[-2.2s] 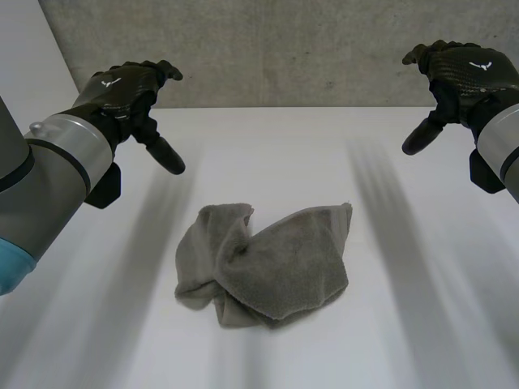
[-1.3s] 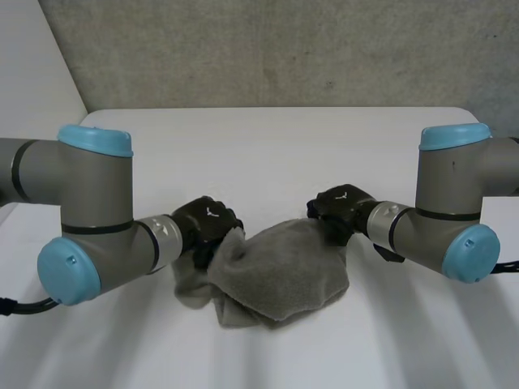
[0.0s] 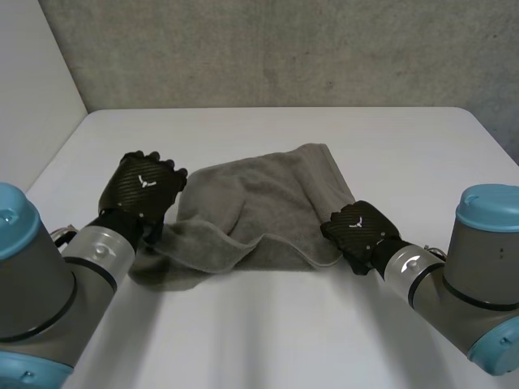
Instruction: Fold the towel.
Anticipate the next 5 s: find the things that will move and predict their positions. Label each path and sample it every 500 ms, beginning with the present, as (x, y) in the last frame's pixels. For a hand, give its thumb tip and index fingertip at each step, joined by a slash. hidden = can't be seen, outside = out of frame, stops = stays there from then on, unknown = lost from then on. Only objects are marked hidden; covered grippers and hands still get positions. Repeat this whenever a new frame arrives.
gray towel: (253, 219) (252, 222) (268, 175) (287, 190) (259, 98) (240, 155) (228, 241) (227, 242) (226, 241) (229, 234) (232, 227)
left robot hand: (152, 238)/(182, 178) (170, 253)/(197, 216) (132, 154)/(162, 112) (130, 132)/(153, 86) (112, 82)/(119, 42) (110, 152)/(126, 102) (118, 249)/(145, 191) (119, 284)/(149, 239) (97, 280)/(121, 249) (96, 262)/(120, 231) (96, 245)/(118, 212)
right robot hand: (350, 261)/(325, 232) (353, 264)/(328, 235) (413, 163)/(385, 125) (434, 123)/(401, 89) (404, 81)/(373, 37) (377, 170)/(347, 129) (356, 275)/(324, 243) (357, 281)/(328, 250) (361, 279)/(334, 248) (380, 270)/(358, 238) (399, 261)/(381, 229)

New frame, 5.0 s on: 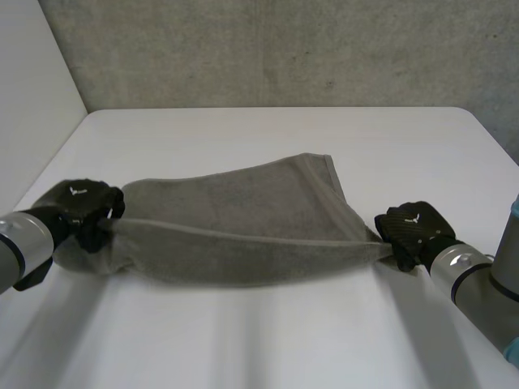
gray towel: (232, 227) (246, 169) (256, 132) (249, 101) (255, 183) (265, 216) (274, 228) (275, 220) (276, 217) (277, 216) (280, 219)
left robot hand: (96, 245)/(118, 212) (37, 113)/(57, 76) (32, 91)/(50, 53) outside (101, 196)/(119, 162) (93, 217)/(117, 181) (133, 200)/(156, 163) (161, 193)/(182, 140) (161, 204)/(184, 139) (152, 218)/(174, 150) (156, 218)/(178, 148)
right robot hand: (399, 261)/(381, 229) (464, 127)/(438, 89) (488, 94)/(457, 53) outside (422, 207)/(393, 171) (455, 219)/(423, 181) (424, 205)/(397, 171) (411, 193)/(382, 148) (416, 215)/(389, 156) (434, 237)/(413, 192) (407, 236)/(387, 200)

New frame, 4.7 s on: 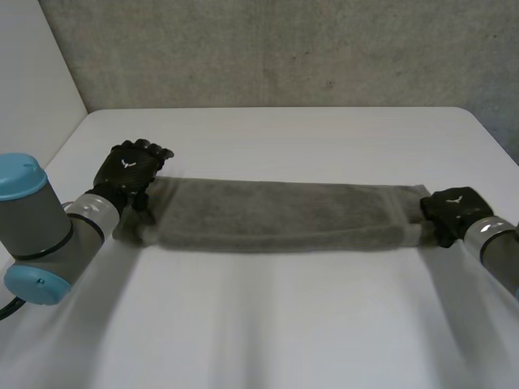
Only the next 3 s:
gray towel: (277, 215) (282, 221) (286, 227) (288, 232) (286, 234) (274, 233) (272, 233)
left robot hand: (150, 222)/(171, 154) (160, 215)/(183, 144) (171, 208)/(195, 135) (188, 207)/(215, 131) (191, 205)/(218, 128) (194, 190)/(213, 108) (246, 212)/(265, 130)
right robot hand: (441, 240)/(424, 207) (385, 233)/(362, 195) (329, 226)/(300, 183) (339, 236)/(304, 188) (347, 232)/(322, 195) (259, 263)/(223, 219) (321, 251)/(290, 186)

